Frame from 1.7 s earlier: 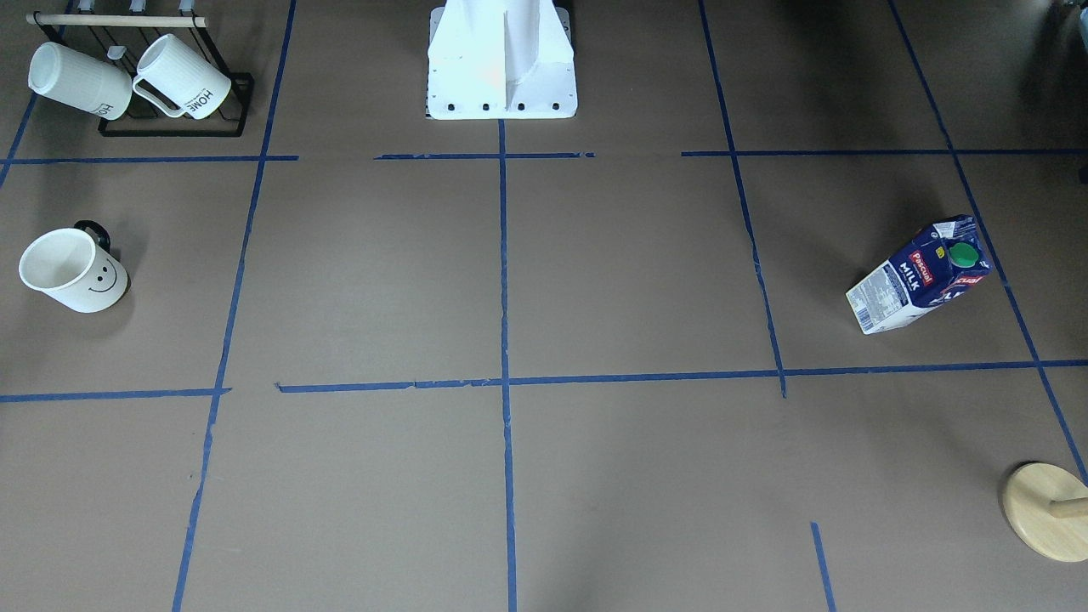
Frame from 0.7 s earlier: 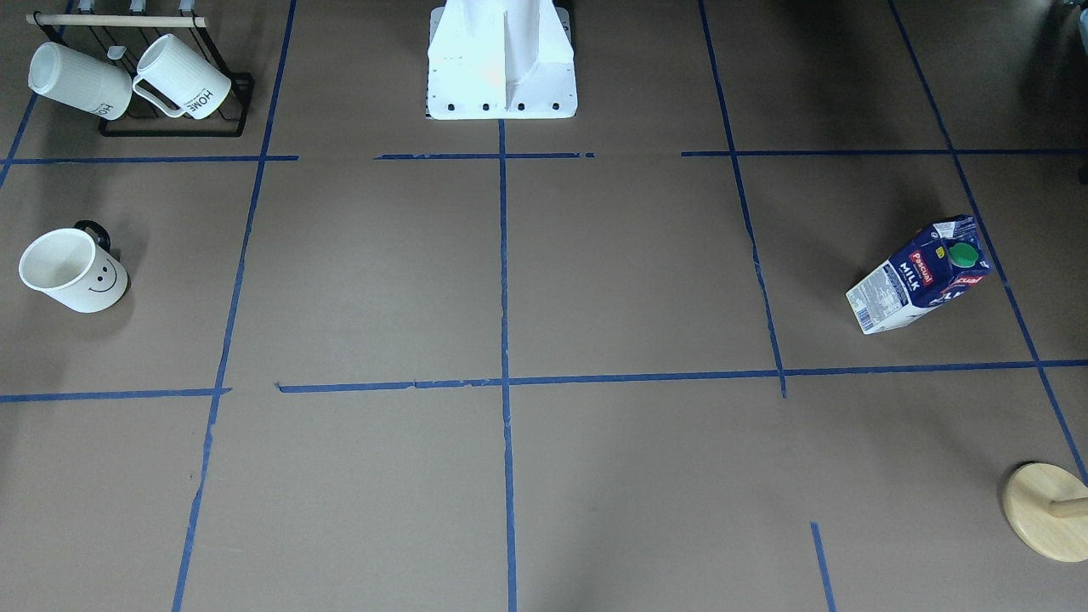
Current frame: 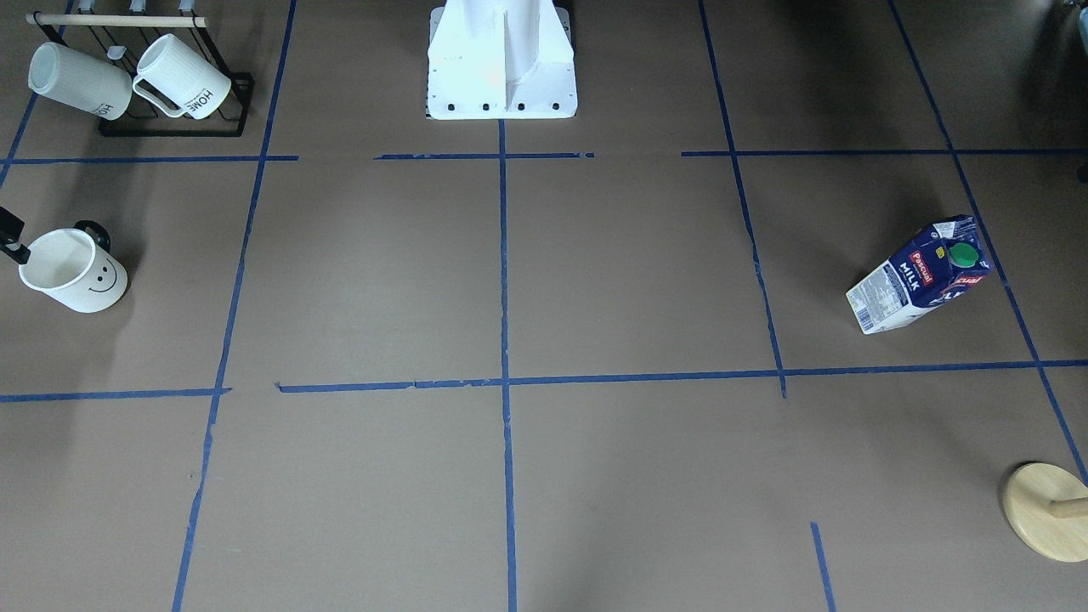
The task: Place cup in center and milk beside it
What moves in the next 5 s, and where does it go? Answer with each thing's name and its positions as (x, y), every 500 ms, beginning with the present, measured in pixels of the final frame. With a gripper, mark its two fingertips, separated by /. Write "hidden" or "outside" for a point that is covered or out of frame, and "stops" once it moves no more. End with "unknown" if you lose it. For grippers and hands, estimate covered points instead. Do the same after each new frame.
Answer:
white mug with black handle: (75, 269) (75, 269) (75, 269) (109, 279) (178, 301) (277, 314) (440, 309) (472, 318) stops
robot's left gripper: outside/(1082, 176) outside/(1082, 177) outside/(1082, 177) outside/(1083, 177) outside/(1083, 177) outside/(1083, 175) outside/(1082, 174) outside/(1082, 174) outside/(1082, 174) outside/(1082, 177) outside
robot's right gripper: (25, 257)/outside (58, 267)/outside (63, 274)/(22, 279) (57, 276)/(54, 277) (105, 310)/(101, 310) (266, 317)/(262, 317) (411, 311)/(407, 310) (445, 323)/(442, 323) (459, 322)/(441, 320) (458, 320)/(393, 317) (290, 341)/(209, 348)

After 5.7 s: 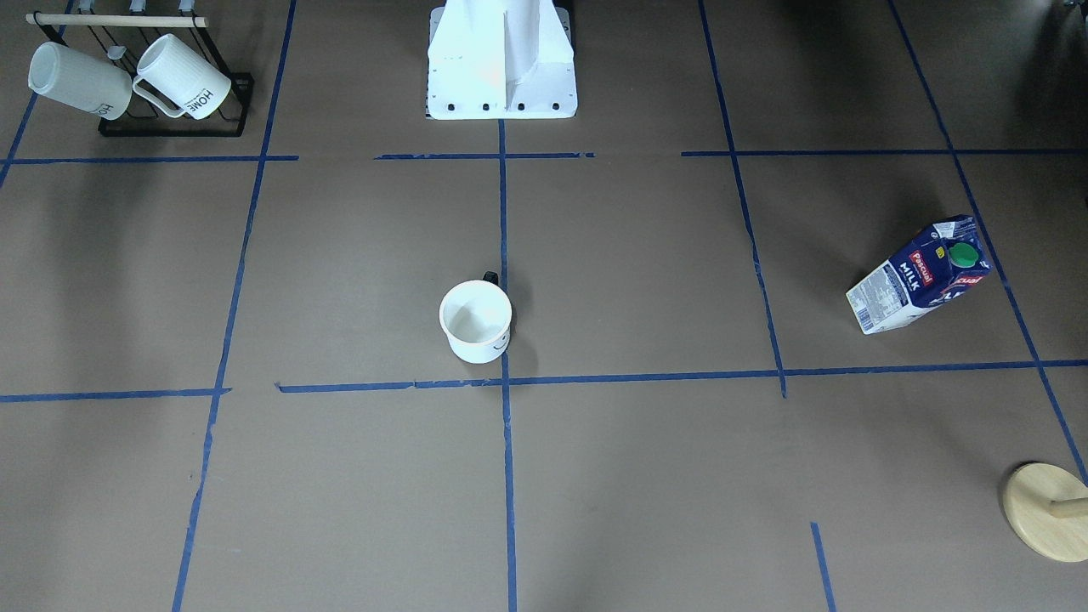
blue and white milk carton: (920, 275) (920, 275) (920, 275) (920, 275) (920, 275) (920, 275) (877, 288) (786, 295) (623, 295) (578, 297) (544, 299)
robot's left gripper: outside outside outside/(1022, 238) (1006, 242)/(943, 242) (984, 245)/(922, 247) (969, 253)/(911, 254) (933, 265)/(905, 265) (814, 261)/(783, 262) (634, 268)/(603, 268) (577, 266)/(548, 264) (568, 279)/(535, 279)

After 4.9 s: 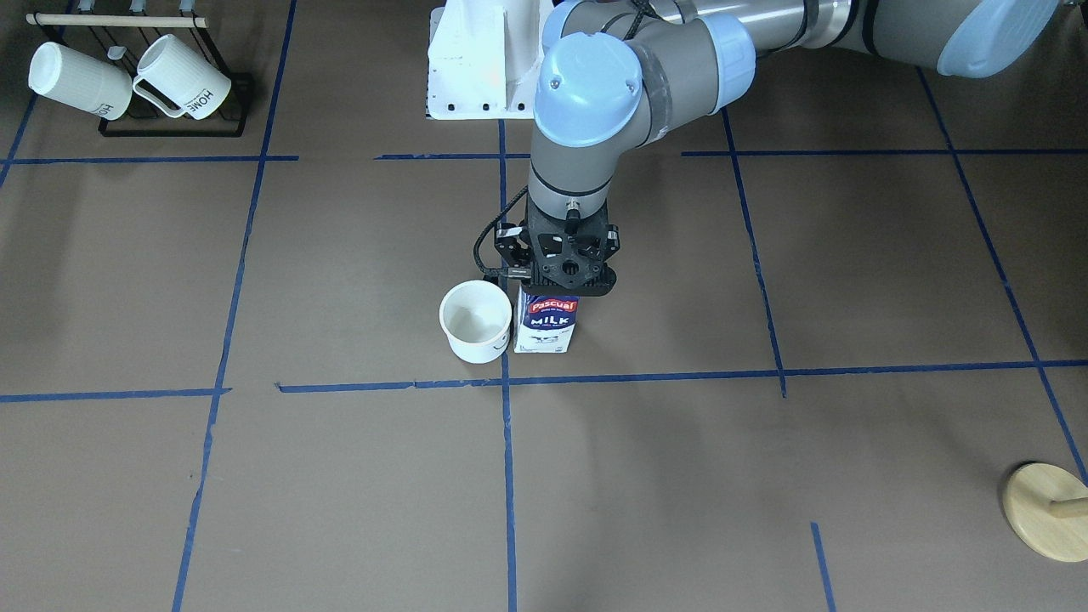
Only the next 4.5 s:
robot's left gripper: (565, 277)/(535, 276) (590, 280)/(522, 280) (677, 277)/(600, 270) (948, 295)/(868, 274) outside/(1055, 222) outside/(1070, 197) outside/(1080, 194) outside/(1083, 191) outside/(1081, 184) outside/(1081, 184)

